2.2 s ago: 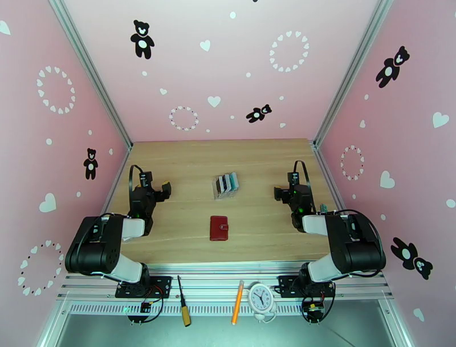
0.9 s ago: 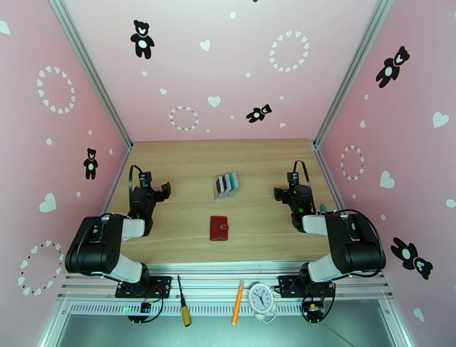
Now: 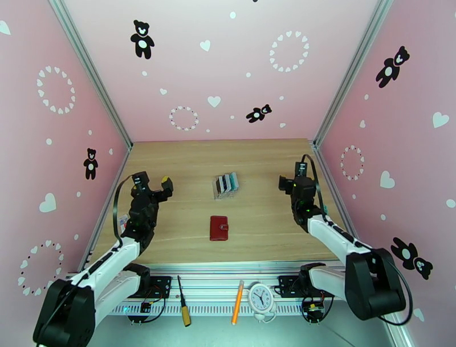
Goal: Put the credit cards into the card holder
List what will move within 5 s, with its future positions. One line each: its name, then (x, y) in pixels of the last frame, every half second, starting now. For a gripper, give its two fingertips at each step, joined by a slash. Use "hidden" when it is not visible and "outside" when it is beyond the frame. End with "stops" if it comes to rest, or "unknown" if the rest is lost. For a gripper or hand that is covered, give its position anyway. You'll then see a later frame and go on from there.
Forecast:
left gripper: (136, 186)/(165, 179) (162, 198)/(184, 192) (188, 209)/(198, 207) (200, 213)/(204, 212) (205, 214)/(208, 213) (209, 215)/(211, 214) (211, 215)/(213, 215) stops
right gripper: (281, 179)/(309, 181) (274, 184)/(303, 188) (256, 208)/(284, 204) (240, 222)/(266, 215) (227, 226)/(250, 220) (215, 229)/(236, 224) (213, 228)/(230, 225) (212, 228)/(228, 226) (213, 228)/(227, 226) stops

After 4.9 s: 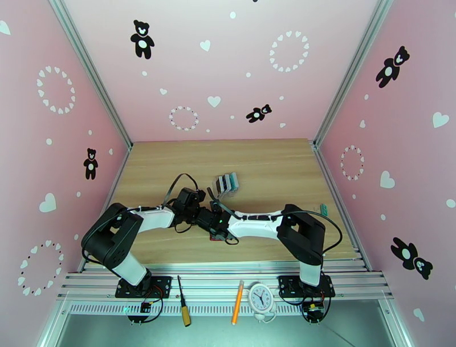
right gripper: (216, 228)/(225, 226) (218, 228)/(224, 226) (220, 228)/(223, 226) (220, 228)/(223, 226) (222, 227)/(225, 226) (227, 227)/(230, 226) (231, 228)/(234, 227) (234, 228)/(237, 227) (234, 229)/(237, 227) (234, 229)/(237, 228) (230, 229)/(232, 228)

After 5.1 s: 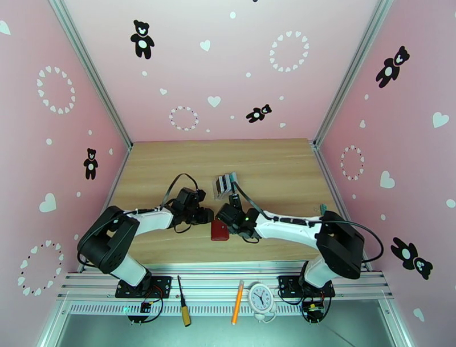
right gripper: (229, 229)/(231, 228) (221, 229)/(223, 227) (219, 229)/(220, 227) (218, 229)/(219, 227) (218, 229)/(219, 227) (218, 229)/(219, 227) (218, 228)/(219, 226) (219, 227)/(219, 225) (218, 226)/(218, 224) (215, 223)/(216, 221) (213, 221)/(214, 219)

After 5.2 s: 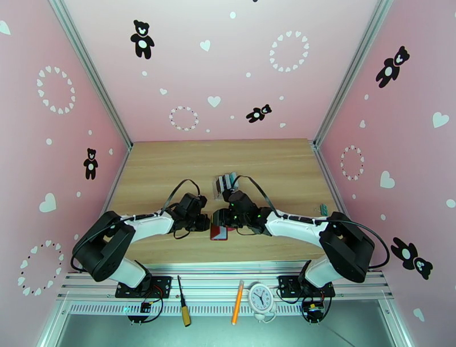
left gripper: (209, 224)/(211, 223) (200, 227)/(202, 226) (198, 232)/(199, 231) stops
right gripper: (212, 220)/(213, 218) (209, 217)/(210, 215) (205, 216)/(206, 214) (202, 216)/(203, 214) (201, 216)/(201, 213) (199, 215)/(200, 213) (199, 218)/(200, 216) (198, 220)/(199, 218) stops

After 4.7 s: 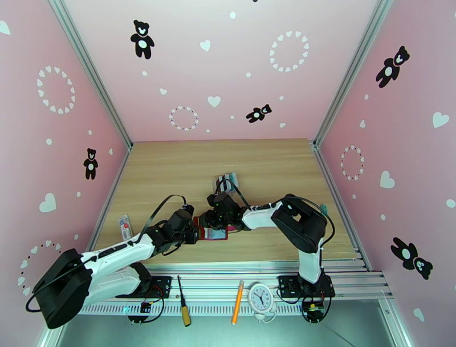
left gripper: (198, 234)/(199, 233) (198, 235)/(199, 233) (199, 231)/(201, 230) (202, 230)/(203, 228) (203, 232)/(204, 231) (203, 234)/(204, 233) (203, 234)/(205, 233) (205, 234)/(207, 232) stops
right gripper: (199, 222)/(199, 220) (199, 222)/(199, 220) (198, 220)/(199, 218) (206, 218)/(206, 216) (211, 219)/(212, 217) (212, 220)/(213, 218) (212, 220)/(212, 218) (210, 220)/(210, 218) (207, 220)/(207, 218) (203, 221)/(204, 218) (201, 221)/(202, 219)

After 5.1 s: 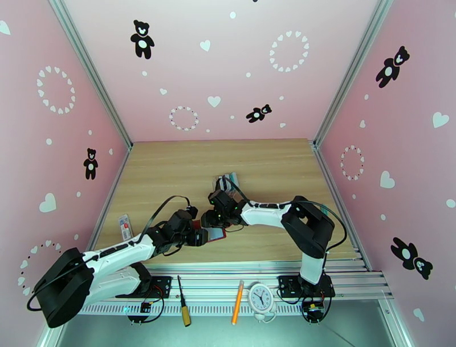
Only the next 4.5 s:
red leather card holder: (207, 231) (207, 231) (207, 231) (209, 227) (213, 224) (214, 224) (214, 224) (214, 224) (215, 223) (218, 221)
left gripper: (207, 236)/(209, 234) (206, 235)/(208, 233) (207, 238)/(208, 236) (210, 235)/(211, 234) (213, 232)/(214, 231) (215, 234)/(216, 232) (215, 233)/(216, 232) (214, 232)/(216, 230) (214, 230)/(216, 229) (214, 228)/(216, 226)
right gripper: (201, 221)/(202, 219) (203, 221)/(204, 218) (204, 220)/(205, 218) (208, 219)/(209, 217) (212, 217)/(212, 215) (211, 218)/(211, 215) (209, 218)/(210, 216) (208, 218)/(209, 216) (207, 217)/(207, 215) (207, 214)/(207, 212)

